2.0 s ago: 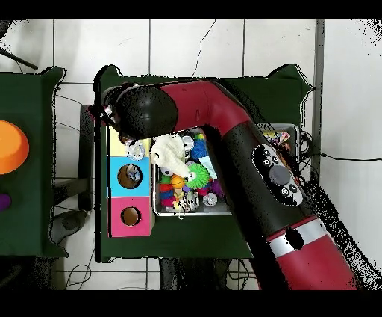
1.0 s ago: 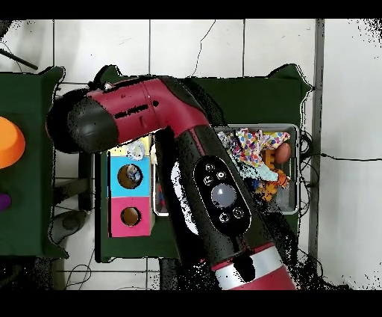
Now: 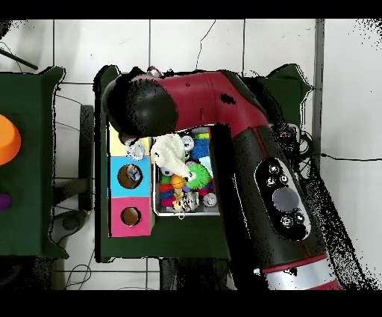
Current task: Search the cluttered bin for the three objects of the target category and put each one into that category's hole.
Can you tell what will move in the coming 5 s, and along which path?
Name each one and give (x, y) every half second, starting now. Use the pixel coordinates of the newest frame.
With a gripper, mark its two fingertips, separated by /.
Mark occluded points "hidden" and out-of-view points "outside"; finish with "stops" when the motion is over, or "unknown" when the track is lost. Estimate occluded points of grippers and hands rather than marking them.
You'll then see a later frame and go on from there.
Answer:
orange bowl: (0, 139) (0, 141) (0, 136) (0, 132) (0, 124) (0, 122) (0, 122) (0, 120) (0, 119) stops
gripper: (134, 87)/(147, 76) (143, 86)/(155, 75) (142, 85)/(154, 75) (146, 87)/(159, 77) (152, 91)/(164, 81) (154, 92)/(166, 83) (155, 92)/(166, 82) (155, 90)/(167, 80) (155, 85)/(166, 75) stops

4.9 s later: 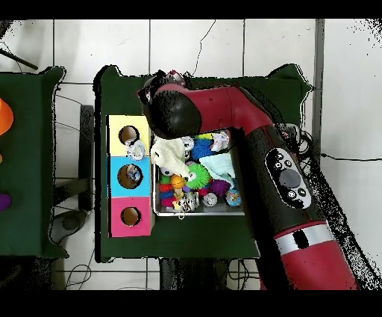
orange bowl: (0, 116) (0, 115) (0, 116) (0, 117) (0, 118) (0, 121) (0, 129) (3, 139) stops
yellow cup: (0, 160) (0, 159) (0, 159) (0, 159) (0, 160) (1, 162) (4, 170) (9, 181) (13, 188) (19, 196) (19, 198)
purple cup: (0, 202) (0, 202) (0, 202) (0, 202) (0, 202) (0, 202) (0, 202) (0, 203) (0, 205) (1, 211) (0, 212)
gripper: (154, 84)/(165, 74) (152, 86)/(163, 77) (153, 95)/(163, 85) (159, 101)/(170, 92) (157, 105)/(167, 95) (155, 104)/(165, 94) (154, 103)/(163, 93) (152, 103)/(162, 93) (155, 104)/(164, 94) (157, 111)/(166, 101) (156, 115)/(165, 106)

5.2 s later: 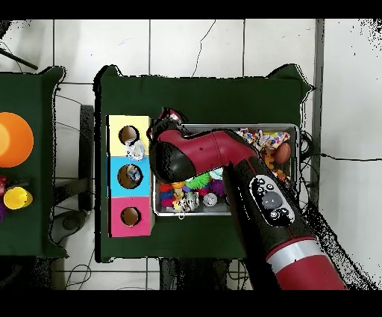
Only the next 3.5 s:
yellow cup: (18, 198) (17, 206) (16, 203) (16, 204) (15, 210) (13, 217) (12, 219) (11, 219)
purple cup: (0, 211) (0, 211) (0, 210) (0, 210) (0, 217) (0, 227) stops
gripper: (157, 117)/(166, 108) (158, 119)/(166, 110) (158, 123)/(166, 114) (157, 126)/(164, 117) (156, 130)/(163, 120) (151, 134)/(158, 124) (139, 135)/(146, 125) (141, 129)/(149, 119)

